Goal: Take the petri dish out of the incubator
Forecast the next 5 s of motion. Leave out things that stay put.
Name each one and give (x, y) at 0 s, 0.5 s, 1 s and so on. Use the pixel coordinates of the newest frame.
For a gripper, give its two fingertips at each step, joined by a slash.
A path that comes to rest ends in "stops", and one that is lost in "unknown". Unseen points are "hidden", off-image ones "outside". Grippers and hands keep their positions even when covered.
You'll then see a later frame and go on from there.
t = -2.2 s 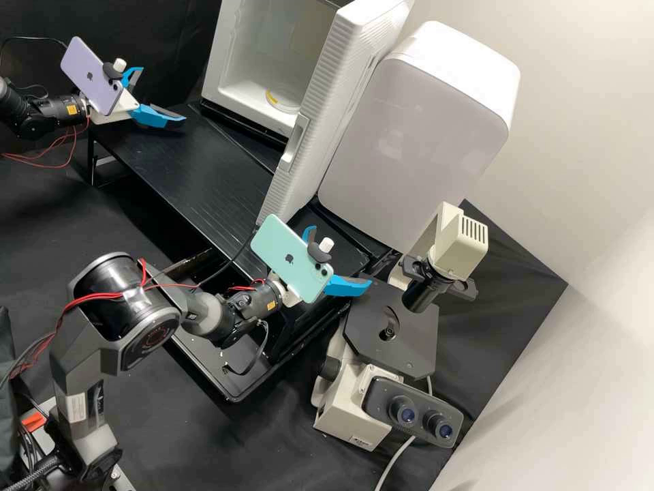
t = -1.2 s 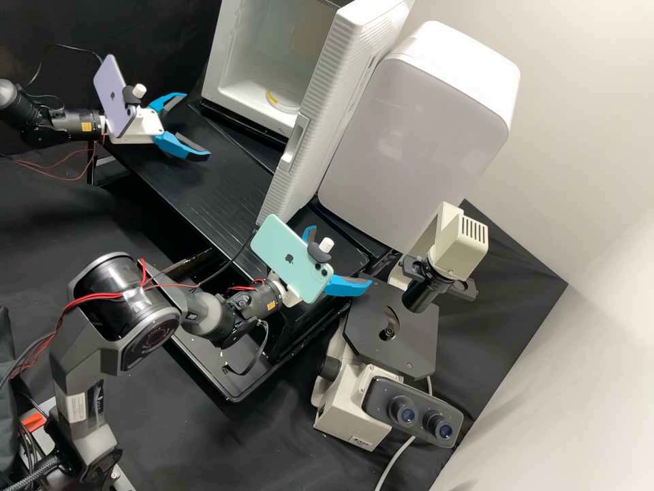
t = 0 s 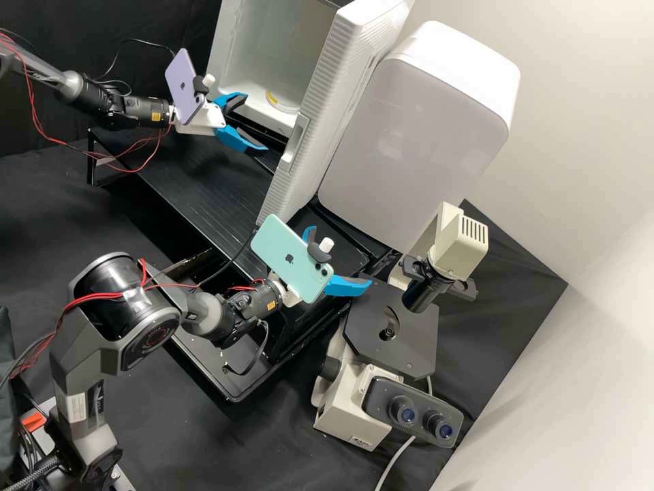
left gripper: (248, 94)/(269, 149) (255, 84)/(282, 134) (261, 75)/(295, 121) (263, 71)/(299, 115) (267, 72)/(300, 115) (274, 73)/(304, 120) (274, 71)/(305, 118) (272, 69)/(305, 113) (269, 66)/(305, 108) (273, 62)/(308, 102) (278, 57)/(311, 97)

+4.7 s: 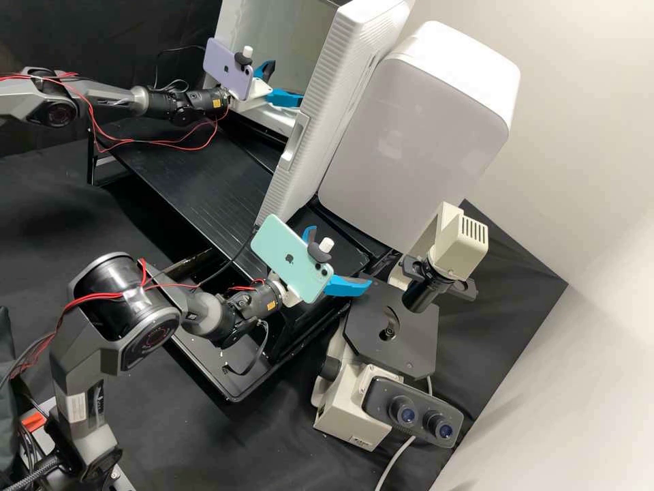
left gripper: (276, 60)/(310, 99) (280, 54)/(312, 95) (280, 65)/(309, 110) (279, 66)/(308, 115) (280, 69)/(307, 118) (279, 69)/(307, 119) (277, 68)/(305, 115) (275, 68)/(304, 111) stops

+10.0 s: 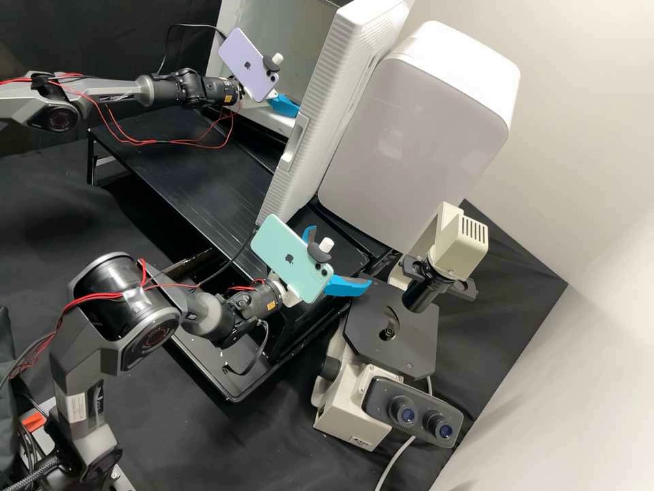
left gripper: (279, 69)/(306, 113) (279, 69)/(306, 113) (280, 71)/(306, 115) (279, 72)/(306, 118) (281, 76)/(306, 114) (283, 77)/(306, 114) (280, 75)/(306, 115) (277, 71)/(306, 115) (272, 69)/(301, 115) (265, 70)/(294, 115) (261, 68)/(294, 114)

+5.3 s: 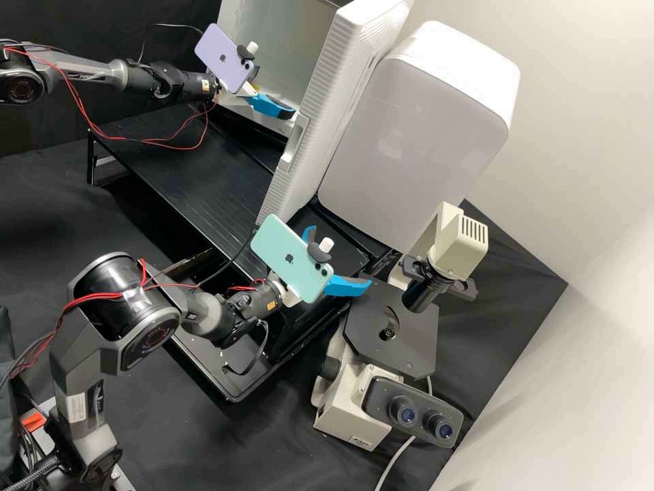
left gripper: (260, 68)/(294, 114) (260, 68)/(294, 114) (251, 64)/(288, 106) (251, 63)/(287, 104) (255, 64)/(290, 105) (261, 65)/(294, 107) (267, 65)/(299, 109) (265, 64)/(296, 106) (260, 63)/(293, 103) (255, 62)/(289, 99) (255, 61)/(287, 97)

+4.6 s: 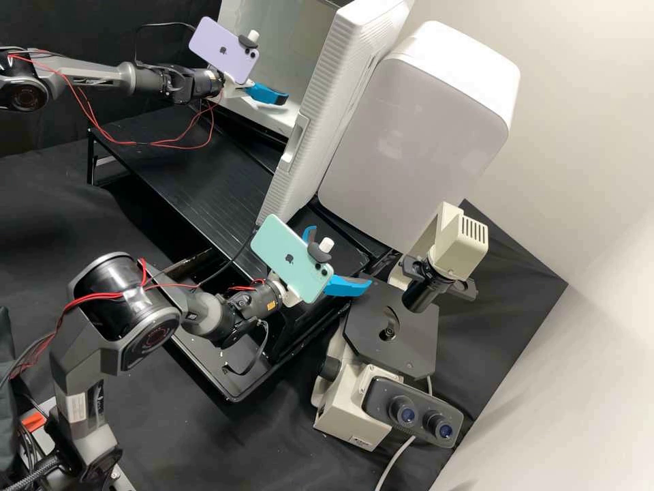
left gripper: (254, 61)/(288, 98) (255, 61)/(287, 96) (255, 61)/(286, 94) (255, 60)/(285, 93) (255, 60)/(285, 94) (256, 61)/(285, 94) (257, 62)/(286, 95) (258, 63)/(286, 95) (260, 68)/(280, 90) (263, 72)/(278, 87) (265, 74)/(279, 88)

